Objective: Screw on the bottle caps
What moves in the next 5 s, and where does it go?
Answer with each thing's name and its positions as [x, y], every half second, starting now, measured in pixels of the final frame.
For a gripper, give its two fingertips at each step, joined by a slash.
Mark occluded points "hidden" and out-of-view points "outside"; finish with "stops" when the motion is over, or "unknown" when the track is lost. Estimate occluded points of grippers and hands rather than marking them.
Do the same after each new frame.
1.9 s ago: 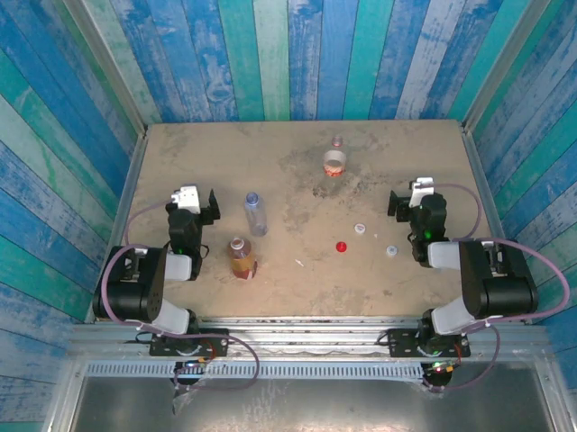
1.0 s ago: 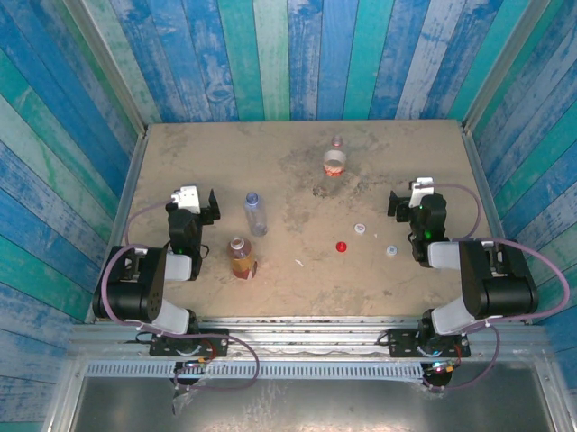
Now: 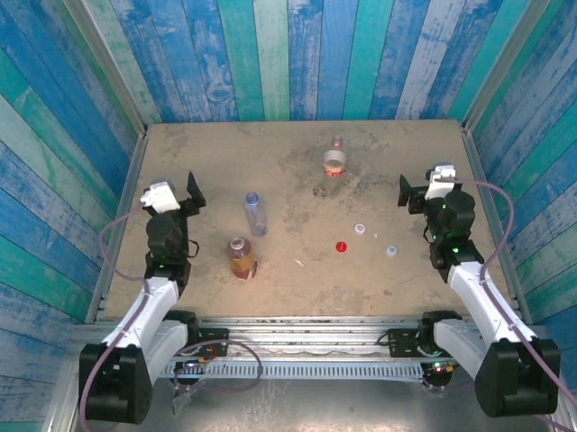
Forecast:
amber tea bottle: [242, 258] [242, 258] [242, 258] [242, 258] [242, 259] [255, 258] [286, 244] [309, 236] [311, 240] stops
robot's left gripper: [158, 182]/[190, 174] [185, 164]/[219, 166] [187, 172]/[220, 173] [188, 175]/[221, 176] [189, 177]/[222, 178] [192, 178]/[224, 181] [219, 179]/[249, 190] [249, 190]/[274, 211] [255, 193]/[279, 216] [267, 200]/[290, 226] [296, 224]/[316, 251]
robot's right gripper: [402, 177]/[438, 174] [327, 217]/[350, 191] [256, 263]/[265, 230] [237, 265]/[242, 234] [234, 263]/[237, 242] [245, 260]/[248, 240] [285, 245]/[293, 226] [300, 232]/[312, 215] [302, 238]/[313, 222] [303, 236]/[323, 210] [335, 217]/[365, 197]

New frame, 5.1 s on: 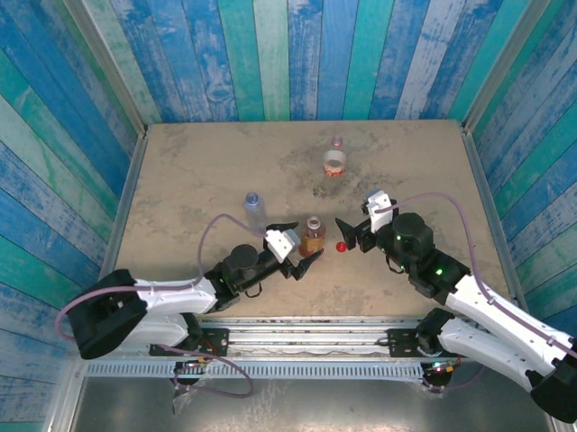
amber tea bottle: [312, 240] [312, 240] [313, 240] [314, 241] [314, 246] [314, 251] [314, 256] [314, 257] [318, 255] [323, 252] [327, 251]
robot's left gripper: [298, 225]/[319, 251] [295, 225]/[319, 246] [305, 222]/[327, 240] [310, 225]/[326, 238] [312, 229]/[323, 245] [313, 240]/[322, 258] [314, 241]/[323, 259] [315, 241]/[323, 259] [318, 239]/[326, 257] [326, 237]/[333, 256] [328, 235]/[336, 254]
robot's right gripper: [338, 218]/[368, 200] [338, 219]/[369, 203] [338, 219]/[368, 203] [342, 215]/[375, 203] [371, 221]/[405, 221] [388, 246]/[410, 249] [388, 248]/[403, 250] [387, 247]/[397, 249] [382, 243]/[392, 244] [366, 227]/[376, 226] [333, 223]/[343, 218]

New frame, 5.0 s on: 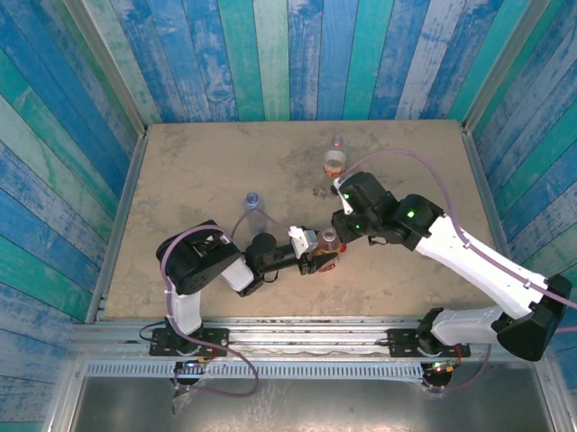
robot's right gripper: [333, 222]/[344, 218] [325, 233]/[335, 228] [325, 232]/[334, 227] [324, 231]/[333, 226] [322, 236]/[334, 230] [318, 233]/[340, 221] [330, 227]/[340, 222] [333, 224]/[338, 221] [331, 225]/[339, 221] [330, 224]/[337, 222] [331, 226]/[334, 225]

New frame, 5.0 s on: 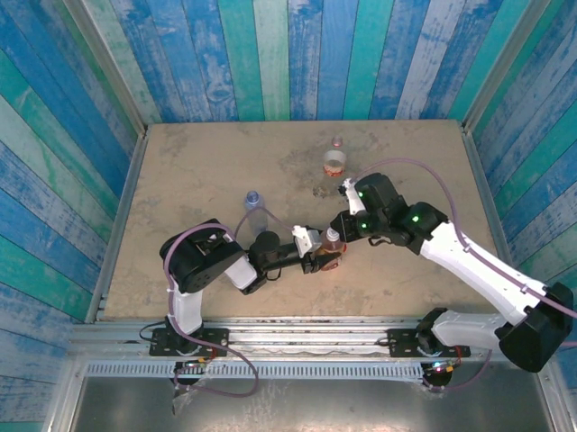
white bottle cap: [333, 234] [334, 233] [334, 234] [336, 242] [336, 245] [335, 245] [334, 245] [334, 238] [334, 229] [333, 237] [332, 246]
robot's left gripper: [332, 234]/[339, 253] [333, 235]/[340, 254] [333, 236]/[340, 255] [331, 242]/[335, 262] [330, 245]/[333, 266] [331, 245]/[334, 266] [331, 245]/[334, 266] [329, 237]/[334, 258] [328, 230]/[335, 250] [328, 235]/[332, 257] [328, 245]/[329, 268]
robot's right gripper: [331, 226]/[333, 225] [333, 233]/[336, 232] [334, 243]/[352, 233] [343, 248]/[348, 224] [339, 255]/[338, 234] [336, 254]/[335, 238] [335, 251]/[334, 241] [332, 242]/[337, 234] [331, 238]/[348, 231] [342, 255]/[349, 228] [338, 258]/[337, 238]

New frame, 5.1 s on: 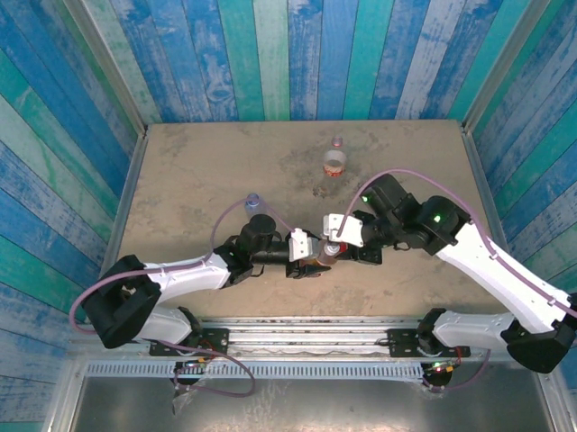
amber tea bottle: [323, 257] [322, 257] [322, 247] [324, 247] [325, 250] [325, 262] [325, 263] [321, 249] [320, 242] [322, 251] [320, 256]
white bottle cap: [332, 247] [331, 248] [331, 237] [335, 237] [337, 242] [336, 256] [335, 257] [332, 241] [331, 234] [331, 245] [330, 250]
robot's left gripper: [328, 246]/[329, 268] [328, 247]/[329, 269] [325, 235]/[329, 257] [326, 225]/[333, 246] [331, 243]/[333, 266] [333, 253]/[332, 276] [333, 254]/[331, 277] [326, 231]/[332, 253] [316, 223]/[325, 244] [325, 242]/[328, 264] [328, 252]/[327, 276]
robot's right gripper: [336, 257]/[336, 239] [332, 254]/[331, 241] [330, 243]/[333, 234] [330, 234]/[345, 227] [346, 260]/[348, 233] [342, 263]/[340, 242] [336, 261]/[334, 250] [332, 239]/[336, 230] [324, 230]/[334, 226] [335, 249]/[342, 225] [332, 261]/[329, 246]

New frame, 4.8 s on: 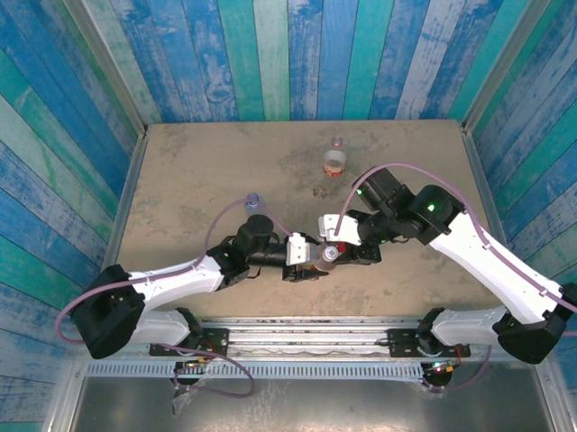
amber tea bottle: [321, 259] [318, 250] [316, 243] [318, 248] [322, 262] [321, 251] [321, 247] [321, 264] [321, 272] stops
white bottle cap: [331, 254] [328, 243] [327, 235] [328, 241] [331, 257] [330, 246] [330, 240] [325, 253] [324, 260] stops
robot's left gripper: [327, 250]/[327, 273] [326, 250]/[326, 273] [314, 229]/[322, 249] [324, 241]/[328, 263] [326, 253]/[327, 276] [323, 244]/[327, 267] [320, 232]/[327, 253] [328, 252]/[327, 276] [332, 260]/[326, 284] stops
robot's right gripper: [334, 262]/[331, 241] [331, 258]/[329, 248] [323, 236]/[330, 231] [333, 257]/[339, 233] [332, 263]/[330, 252] [329, 254]/[330, 245] [324, 243]/[336, 234] [333, 267]/[334, 241] [319, 273]/[315, 255] [316, 274]/[311, 253] [314, 272]/[310, 255]

